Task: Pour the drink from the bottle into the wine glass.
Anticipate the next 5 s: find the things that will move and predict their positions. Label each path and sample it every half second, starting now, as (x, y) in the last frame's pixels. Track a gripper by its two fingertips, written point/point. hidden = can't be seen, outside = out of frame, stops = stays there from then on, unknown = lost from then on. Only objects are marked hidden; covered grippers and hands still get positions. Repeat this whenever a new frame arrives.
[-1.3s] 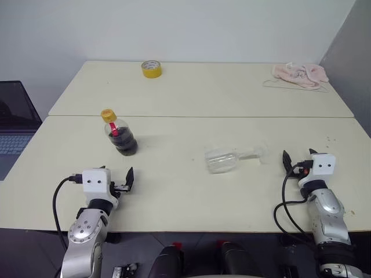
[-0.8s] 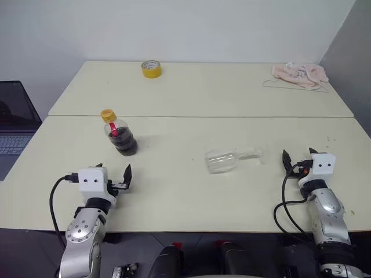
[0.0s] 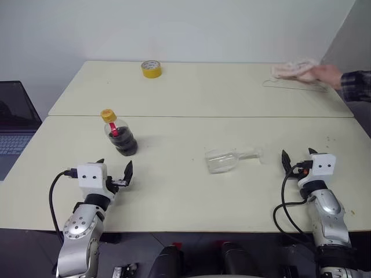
plastic bottle of dark drink: (121, 136) (121, 136) (121, 136) (121, 136) (121, 136) (121, 136) (121, 135) (141, 131) (166, 131) (179, 130) (182, 129)
yellow bottle cap: (108, 115) (108, 115) (108, 115) (108, 115) (108, 115) (108, 115) (111, 115) (134, 111) (166, 114) (182, 115) (185, 114)
left gripper: (104, 159)/(132, 160) (106, 153)/(133, 155) (108, 148)/(134, 150) (111, 144)/(137, 147) (112, 140)/(137, 142) (112, 135)/(137, 138) (115, 134)/(136, 138) (133, 132)/(152, 137) (159, 131)/(176, 137) (172, 130)/(188, 137) (174, 129)/(190, 136)
right gripper: (283, 149)/(308, 148) (277, 150)/(302, 144) (271, 150)/(296, 141) (261, 152)/(286, 136) (238, 160)/(255, 138) (214, 168)/(224, 139) (208, 159)/(220, 132) (201, 142)/(217, 118) (184, 129)/(203, 108) (176, 121)/(194, 105) (177, 117)/(191, 106)

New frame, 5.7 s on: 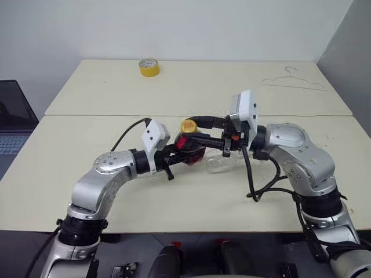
plastic bottle of dark drink: (190, 145) (185, 140) (177, 129) (170, 128) (170, 127) (172, 128) (183, 144) (186, 153) (175, 131) stops
yellow bottle cap: (188, 126) (180, 122) (169, 112) (169, 112) (171, 112) (174, 113) (184, 128) (185, 136) (171, 114) (174, 115) (174, 115)
left gripper: (195, 141)/(202, 152) (186, 138)/(196, 149) (172, 131)/(186, 141) (161, 128)/(178, 134) (162, 128)/(179, 134) (164, 128)/(180, 135) (182, 140)/(194, 150) (189, 149)/(197, 161) (170, 131)/(185, 141) stops
right gripper: (181, 135)/(188, 119) (175, 138)/(184, 114) (167, 137)/(183, 105) (160, 116)/(181, 95) (159, 111)/(175, 97) (163, 113)/(172, 103) (173, 133)/(176, 119) (176, 143)/(179, 125) (166, 123)/(183, 95) (164, 119)/(184, 98) (164, 116)/(184, 96)

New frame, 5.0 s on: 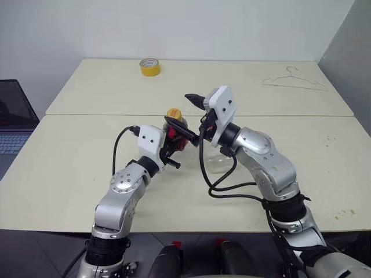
right gripper: (164, 116)/(184, 96) (170, 117)/(189, 93) (167, 120)/(185, 97) (168, 120)/(187, 96) (188, 117)/(206, 94) (173, 120)/(191, 96) (165, 120)/(183, 96) (172, 121)/(190, 98) (186, 128)/(202, 106) (166, 120)/(184, 101) (167, 116)/(177, 106)

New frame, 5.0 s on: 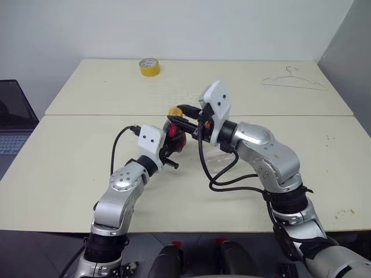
plastic bottle of dark drink: (174, 132) (180, 136) (189, 147) (183, 145) (179, 142) (179, 143) (180, 143) (180, 143) stops
yellow bottle cap: (175, 114) (180, 117) (185, 126) (177, 123) (175, 122) (177, 122) (178, 122) (179, 122) stops
left gripper: (167, 131)/(183, 139) (175, 134)/(189, 143) (190, 142)/(200, 153) (182, 142)/(193, 153) stops
right gripper: (167, 116)/(177, 106) (172, 121)/(179, 110) (179, 132)/(182, 117) (170, 142)/(177, 114) (161, 131)/(172, 104) (173, 127)/(185, 102) (184, 123)/(197, 100) (190, 125)/(203, 104) (171, 125)/(185, 106) (170, 122)/(184, 103) (176, 124)/(190, 105)

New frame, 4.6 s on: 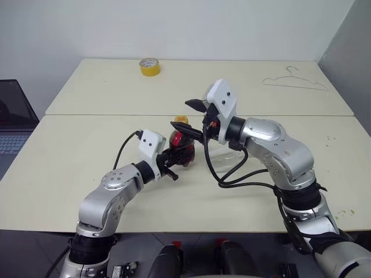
plastic bottle of dark drink: (182, 144) (183, 144) (184, 144) (181, 141) (163, 138) (143, 139) (130, 142) (126, 140) (125, 140) (126, 140) (130, 138)
yellow bottle cap: (181, 122) (181, 121) (181, 120) (150, 108) (138, 78) (140, 68) (141, 66) (141, 66) (141, 66) (143, 66) (147, 66)
left gripper: (179, 141)/(192, 151) (180, 141)/(193, 151) (181, 141)/(194, 152) (178, 139)/(190, 149) (156, 138)/(172, 145) (134, 140)/(152, 146) (120, 143)/(139, 147) (116, 146)/(137, 149) (115, 152)/(139, 154) (125, 159)/(148, 165) (156, 165)/(175, 182)
right gripper: (170, 122)/(185, 103) (177, 124)/(191, 105) (183, 126)/(197, 108) (182, 130)/(196, 110) (187, 145)/(200, 124) (184, 156)/(195, 134) (173, 160)/(183, 135) (170, 160)/(179, 136) (172, 162)/(181, 137) (193, 167)/(202, 143) (243, 164)/(253, 144)

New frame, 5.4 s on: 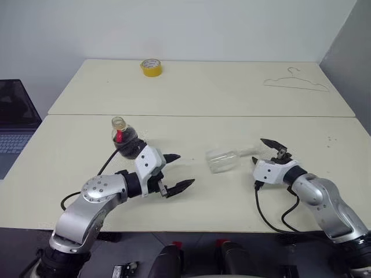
clear wine glass: (233, 159) (233, 159) (233, 158) (233, 150) (222, 132) (217, 130) (222, 141) (223, 148) stops
left gripper: (181, 156)/(195, 179) (183, 158)/(196, 181) (184, 162)/(197, 184) (178, 163)/(192, 185) (168, 161)/(183, 182) (170, 158)/(185, 180) (171, 158)/(187, 180) (171, 157)/(187, 178) (168, 156)/(185, 174) (135, 162)/(159, 171) (110, 149)/(136, 157)
right gripper: (252, 156)/(260, 138) (249, 157)/(254, 140) (247, 153)/(249, 139) (246, 149)/(246, 139) (230, 142)/(234, 136) (212, 146)/(221, 144) (210, 155)/(222, 154) (205, 166)/(228, 156) (221, 180)/(237, 162) (225, 189)/(238, 165) (220, 188)/(231, 162)

